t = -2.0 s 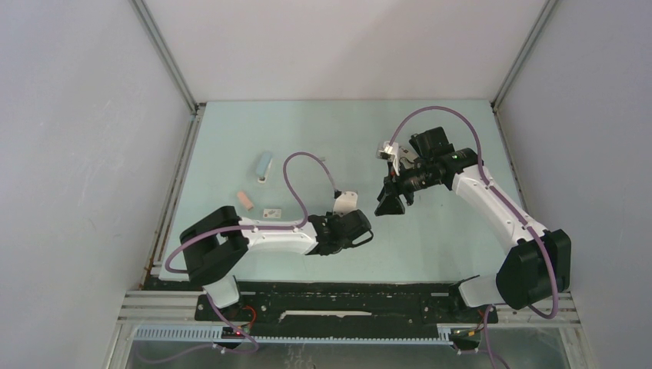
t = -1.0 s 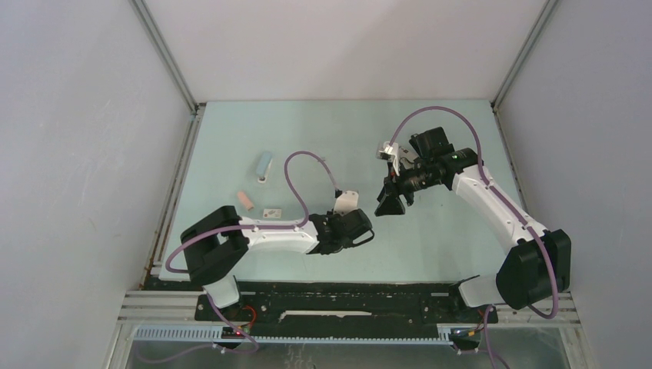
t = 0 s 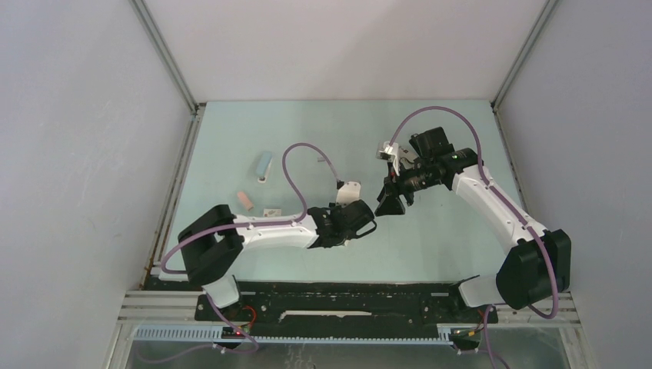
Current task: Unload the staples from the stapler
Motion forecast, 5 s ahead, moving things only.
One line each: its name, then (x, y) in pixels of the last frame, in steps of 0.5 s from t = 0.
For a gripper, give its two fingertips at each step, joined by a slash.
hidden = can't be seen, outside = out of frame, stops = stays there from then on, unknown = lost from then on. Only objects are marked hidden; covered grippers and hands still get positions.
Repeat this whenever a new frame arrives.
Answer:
robot's left gripper: (347, 225)/(349, 225) (345, 225)/(346, 225) (348, 227)/(349, 227) (350, 229)/(350, 229) (349, 229)/(350, 230) (349, 231)/(350, 231) (347, 233)/(347, 233) (345, 233)/(345, 233) (332, 220)/(335, 220) (305, 189)/(313, 188) (309, 165)/(321, 165)

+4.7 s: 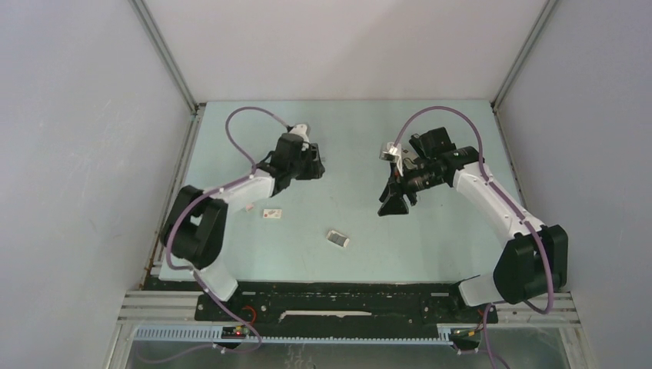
robot's left gripper: (311, 170)/(323, 170) (295, 173)/(310, 174) (273, 177)/(297, 178) (271, 174)/(295, 174) (278, 163)/(295, 159) (308, 147)/(310, 146) (314, 151)/(315, 150) (315, 156)/(316, 156) (315, 160)/(316, 159) (313, 160)/(316, 159) (301, 136)/(308, 134)
robot's right gripper: (379, 212)/(380, 200) (359, 174)/(362, 161) (343, 162)/(339, 141) (327, 156)/(326, 141) (326, 150)/(326, 147) (347, 149)/(347, 148) (354, 162)/(355, 161) (356, 160)/(356, 159) (344, 155)/(344, 154) stops

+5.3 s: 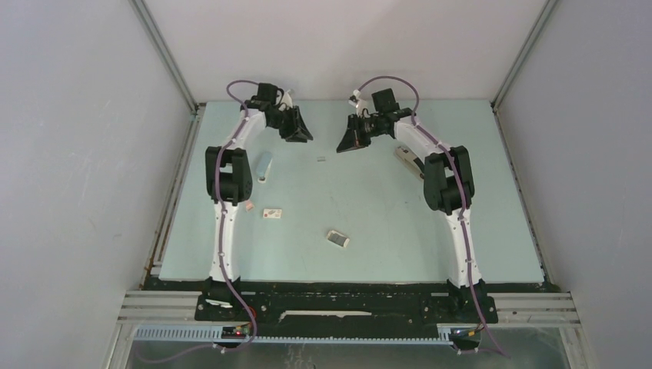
small metal staple strip: (321, 159) (321, 159) (321, 159) (321, 159) (323, 163) (323, 170) (321, 173) (319, 173) (319, 173) hidden hidden
robot's left gripper: (308, 141)/(313, 138) (314, 146)/(316, 145) (318, 152)/(320, 151) (319, 155)/(321, 154) (324, 159)/(326, 157) (327, 167)/(329, 166) (326, 176)/(329, 175) (316, 170)/(324, 167) (284, 166)/(306, 164) (297, 171)/(321, 171) (313, 172)/(328, 173)
robot's right gripper: (338, 151)/(338, 151) (338, 157)/(338, 157) (340, 152)/(340, 152) (341, 152)/(341, 152) (341, 151)/(341, 151) (343, 152)/(343, 152) (345, 156)/(345, 156) (350, 153)/(352, 152) (366, 153)/(372, 143) (369, 165)/(373, 157) (368, 168)/(372, 160)

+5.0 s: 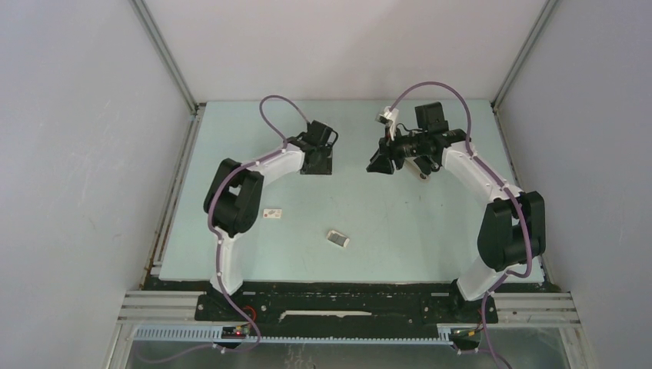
small metal staple strip: hidden (319, 173) (320, 175) (320, 180) hidden (344, 208) (351, 206) stops
robot's left gripper: (313, 173)/(328, 173) (317, 173)/(325, 174) (319, 175)/(322, 175) (321, 180)/(323, 180) (334, 193)/(335, 192) (343, 215)/(344, 215) (352, 210)/(352, 210) (355, 212)/(355, 212) (355, 210)/(355, 210) stops
robot's right gripper: (368, 168)/(372, 160) (370, 167)/(373, 160) (371, 167)/(374, 160) (373, 169)/(375, 161) (370, 179)/(372, 174) (360, 194)/(362, 192) (356, 194)/(357, 195) (354, 196)/(354, 197) stops

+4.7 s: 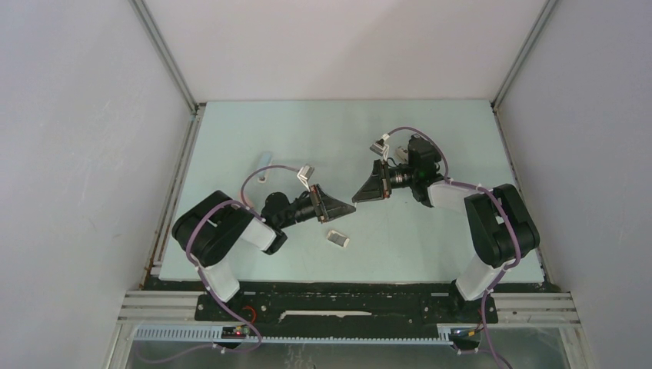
small metal staple strip: (354, 205) (354, 204) (354, 203) (359, 199) (371, 204) (389, 219) (394, 224) stops
robot's left gripper: (355, 208)/(355, 208) (354, 206)/(354, 206) (354, 205)/(354, 205) (350, 213)/(351, 211) (337, 213)/(340, 213) (300, 192)/(316, 197) (291, 200)/(311, 204) (299, 203)/(317, 208) (306, 209)/(325, 215) stops
robot's right gripper: (352, 199)/(352, 199) (352, 199)/(352, 199) (352, 199)/(352, 199) (354, 197)/(354, 197) (369, 195)/(370, 195) (389, 215)/(390, 214) (390, 221)/(392, 220) (384, 220)/(392, 217) (402, 212)/(402, 212) (400, 221)/(400, 221) (399, 222)/(399, 222)

